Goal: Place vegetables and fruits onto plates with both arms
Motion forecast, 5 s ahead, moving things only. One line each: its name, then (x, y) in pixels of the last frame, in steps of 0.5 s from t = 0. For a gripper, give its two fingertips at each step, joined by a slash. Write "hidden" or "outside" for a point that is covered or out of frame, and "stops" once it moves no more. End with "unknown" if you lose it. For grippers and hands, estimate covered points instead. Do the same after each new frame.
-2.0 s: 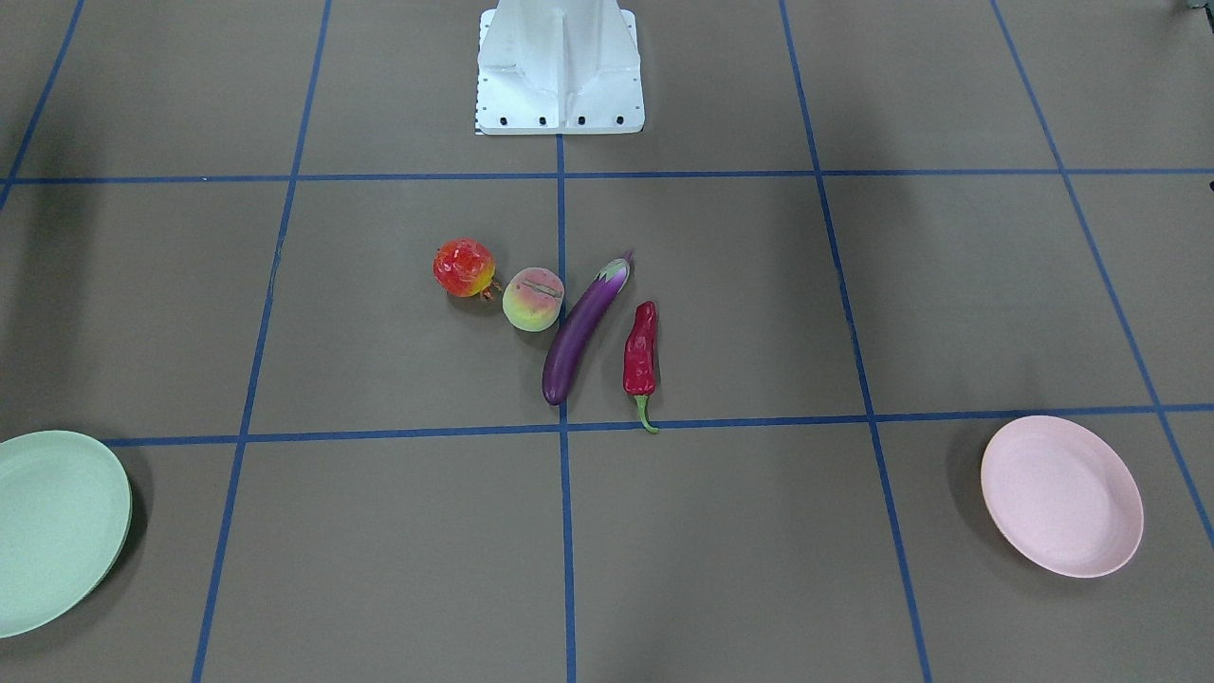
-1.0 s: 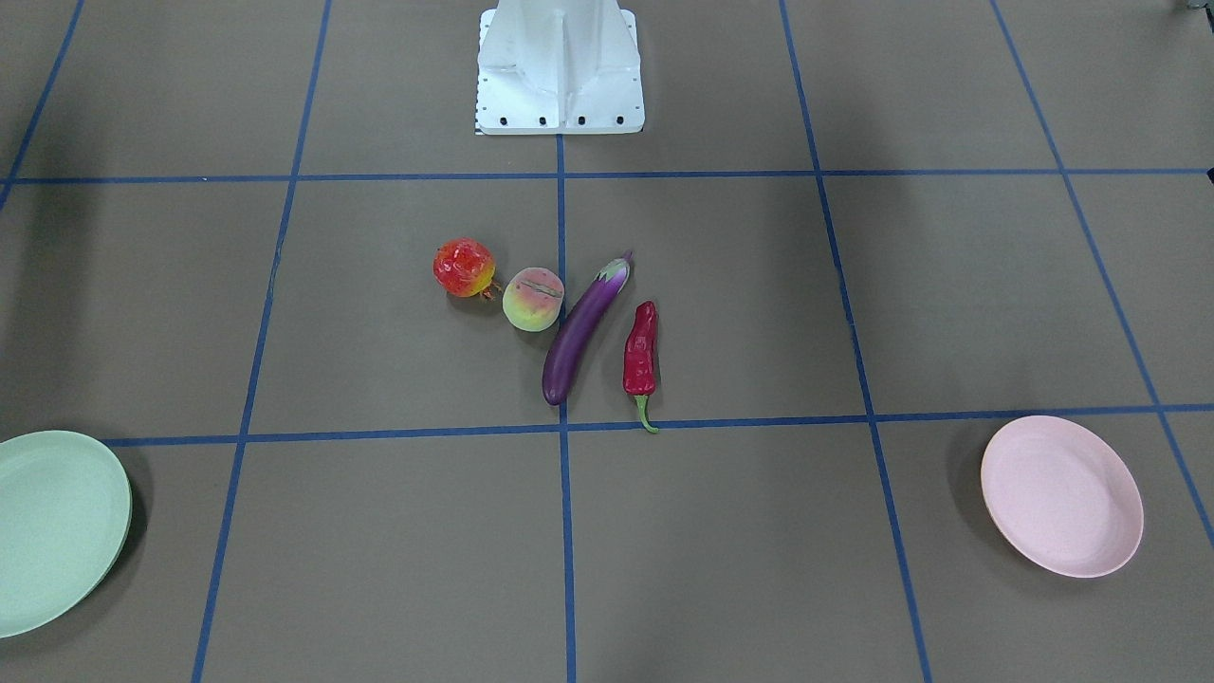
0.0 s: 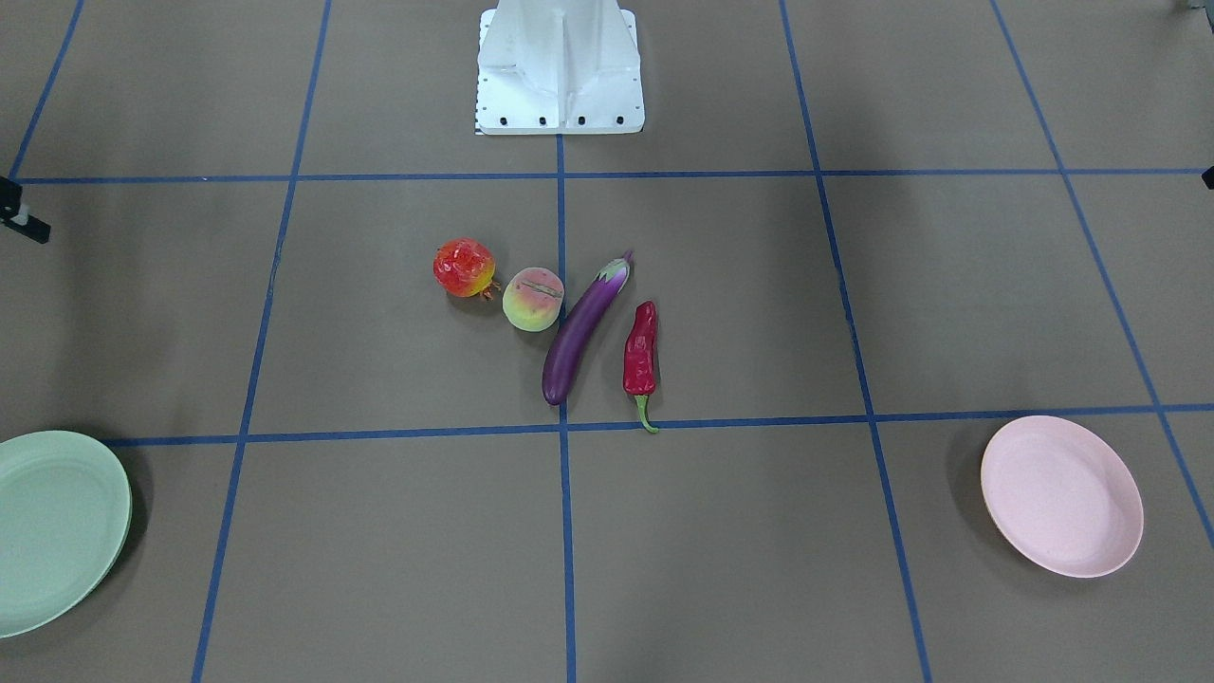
red pomegranate: (465, 268) (465, 268) (465, 268) (465, 268) (465, 268) (465, 268) (448, 275) (431, 282) (289, 359) (85, 471) (0, 510)
robot's left gripper: outside/(1206, 185) outside/(1202, 188) outside/(1173, 196) outside/(1159, 201) outside/(1158, 201) outside/(1152, 204) (1115, 242)/(1049, 232) (967, 265)/(901, 253) (806, 301)/(739, 293) (720, 335)/(653, 330) (689, 351)/(623, 347)
robot's right gripper: (53, 243)/outside (263, 255)/(199, 277) (430, 243)/(365, 261) (475, 241)/(409, 255) (490, 248)/(426, 261) (492, 252)/(429, 264) (489, 256)/(437, 266) (448, 277)/(394, 285) (298, 383)/(235, 390) (93, 483)/(21, 488) outside

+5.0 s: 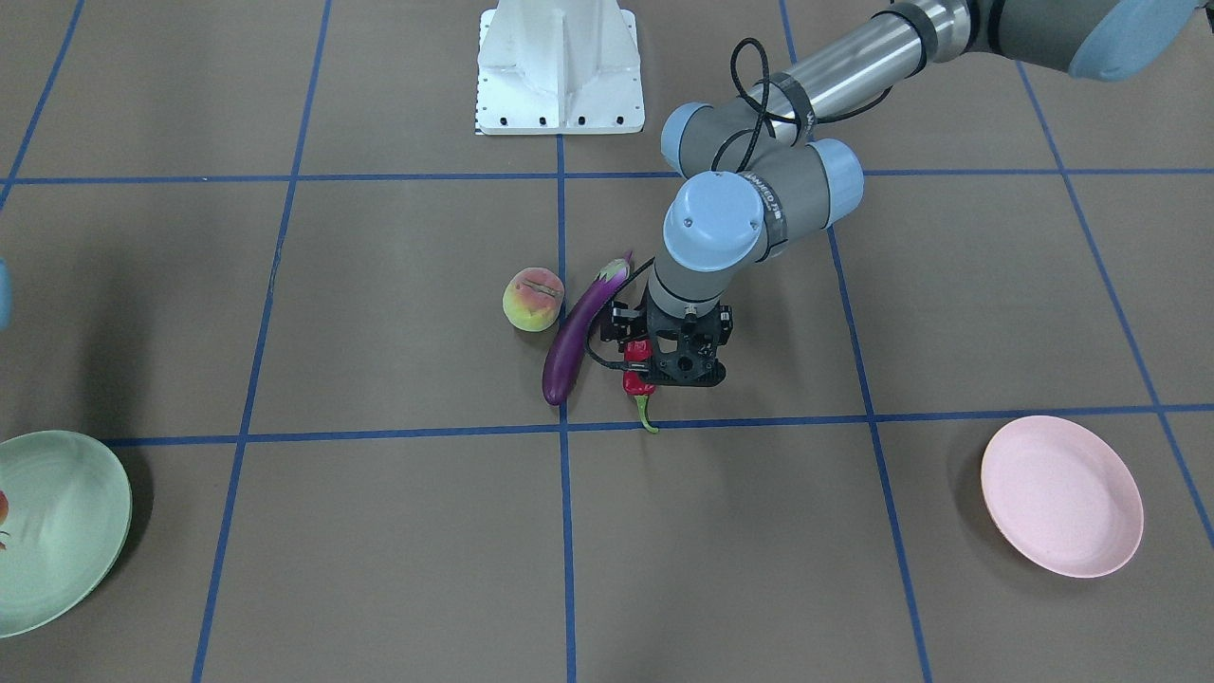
red chili pepper: (641, 357) (644, 357) (686, 372) (748, 396) (853, 430) (1042, 486) (1086, 507) (1057, 511) (1047, 512) stops
robot's left gripper: (689, 351)/(623, 347) (675, 354)/(621, 351) (654, 352)/(632, 351) (686, 368)/(663, 367) (861, 427)/(838, 430) (1072, 491)/(1051, 501) (1139, 511)/(1117, 522) (1156, 508)/(1104, 532) (1165, 504)/(1097, 535) (1162, 505)/(1094, 536) (1088, 503)/(1024, 536)
robot's right gripper: outside outside (12, 509)/outside (188, 455)/(105, 462) (424, 394)/(353, 393) (551, 346)/(484, 336) (572, 315)/(508, 305) (571, 303)/(508, 291) (568, 287)/(506, 276) (564, 289)/(502, 279) (553, 304)/(502, 295)

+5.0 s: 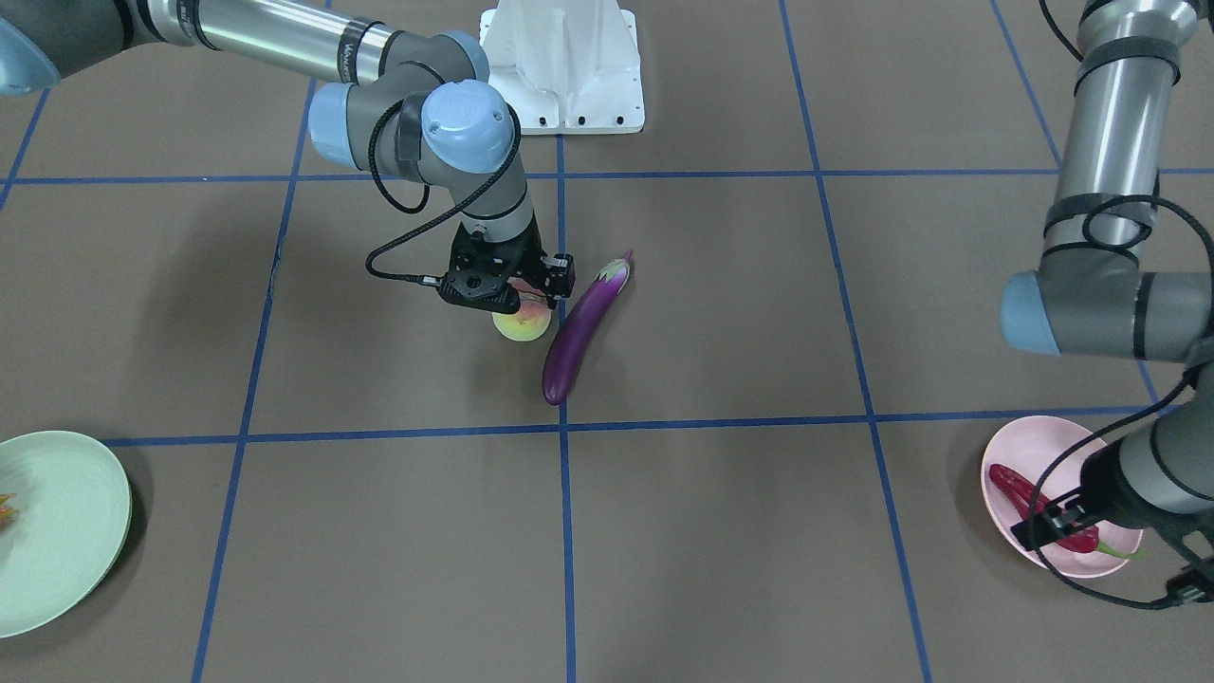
pink-yellow peach: (522, 309) (357, 395) (192, 480) (102, 504) (51, 497) (36, 494) stops
purple eggplant: (580, 330) (580, 330) (580, 330) (580, 330) (580, 330) (582, 331) (584, 332) (586, 334) (632, 355) (812, 387) (992, 420)
robot's left gripper: (1088, 503)/(1024, 536) (889, 450)/(829, 481) (714, 365)/(649, 379) (644, 331)/(578, 328) (631, 329)/(566, 313) (600, 330)/(541, 308) (596, 348)/(543, 327) (591, 352)/(561, 340) (640, 370)/(612, 363) (903, 422)/(872, 426) (1105, 449)/(1080, 465)
robot's right gripper: (553, 304)/(502, 295) (501, 350)/(447, 338) (274, 465)/(212, 450) (64, 531)/outside (72, 505)/(10, 487) (74, 498)/outside (64, 505)/outside (56, 504)/outside (62, 486)/outside (64, 459)/outside (61, 428)/outside

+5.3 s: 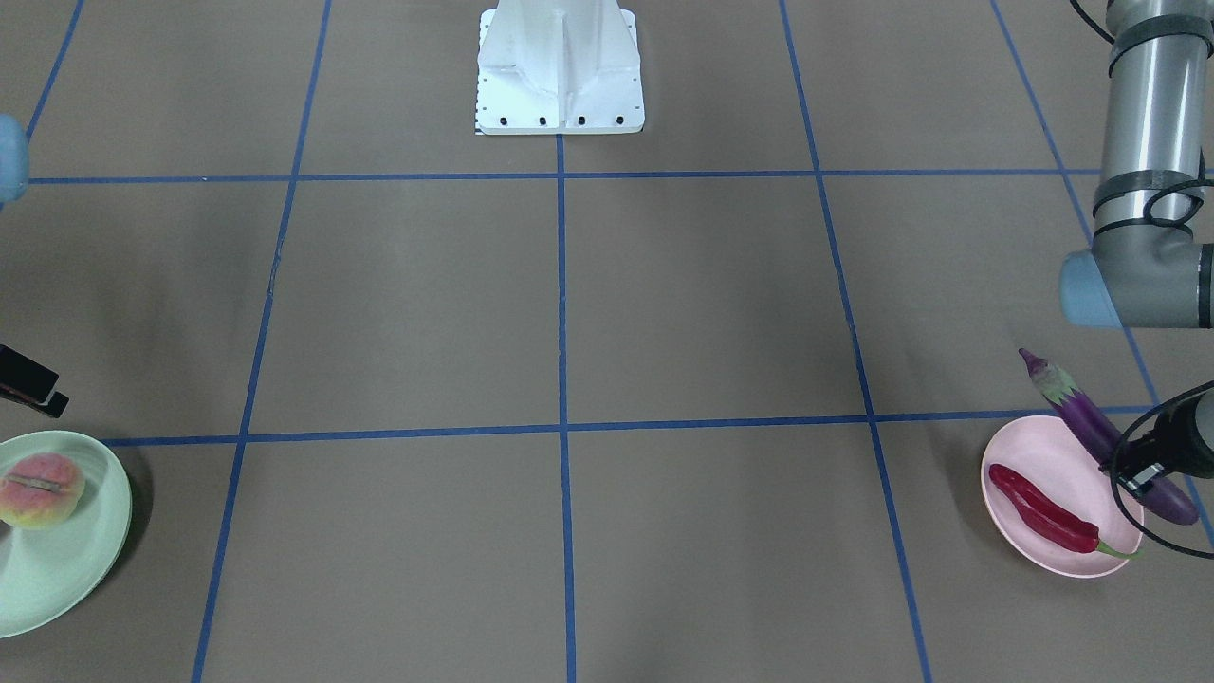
purple eggplant: (1112, 442) (1091, 454) (1070, 466) (1049, 478) stops
robot's left gripper: (1128, 455)/(1107, 473) (1118, 453)/(1095, 473) (1135, 449)/(1083, 492) (1205, 438)/(1139, 461) outside outside outside outside outside outside outside
robot's right gripper: (59, 416)/outside (60, 415)/outside (59, 415)/outside (59, 415)/outside (22, 416)/outside outside outside outside stops

